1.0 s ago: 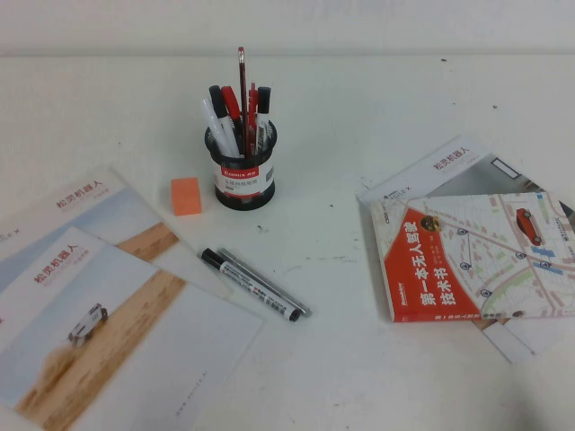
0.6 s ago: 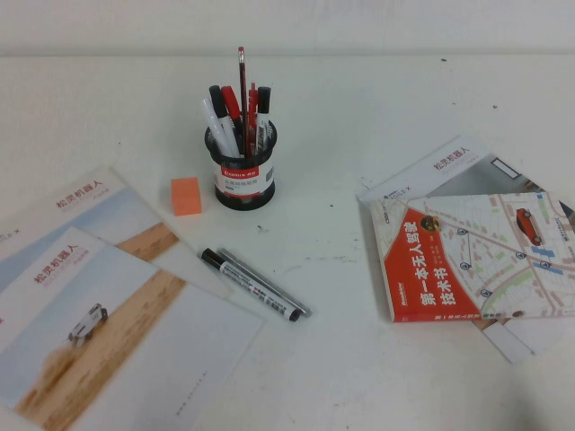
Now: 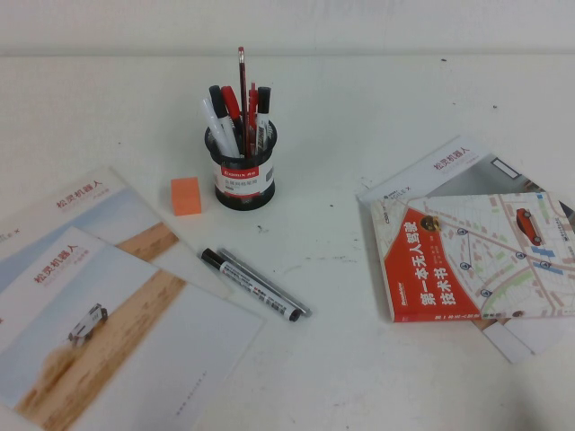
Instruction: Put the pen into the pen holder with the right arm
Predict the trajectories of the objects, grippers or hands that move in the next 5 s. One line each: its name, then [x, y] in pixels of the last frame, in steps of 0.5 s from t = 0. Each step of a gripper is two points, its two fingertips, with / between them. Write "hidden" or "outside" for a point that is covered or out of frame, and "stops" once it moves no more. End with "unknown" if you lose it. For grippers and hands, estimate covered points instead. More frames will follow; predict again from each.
robot's right gripper: outside outside outside outside outside [519, 267]/[519, 267] [464, 287]/[468, 284] [399, 267]/[422, 250] [313, 282]/[329, 261] [248, 297]/[263, 274] [246, 316]/[260, 293]

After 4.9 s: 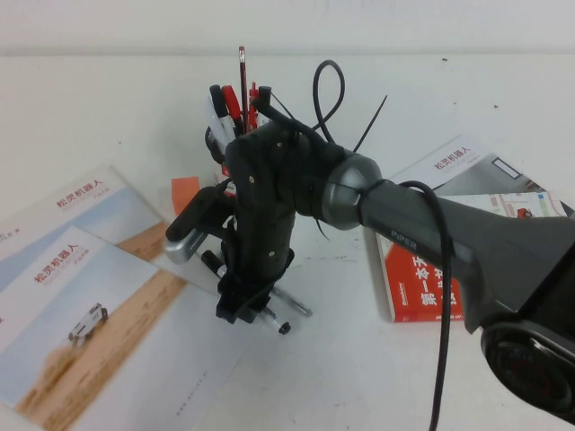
white marker with black cap: [246, 293] [237, 293] [190, 171] [204, 93] [215, 64] [227, 84] [239, 133] stops
robot's right gripper: [245, 316]/[260, 293] [245, 306]/[251, 298] [190, 189]/[200, 182] [216, 146]/[227, 138] [210, 82]/[220, 77] [226, 99]/[236, 95] [220, 91]/[242, 81] [310, 15]/[311, 15] [441, 3]/[442, 3] [507, 53]/[507, 53] outside

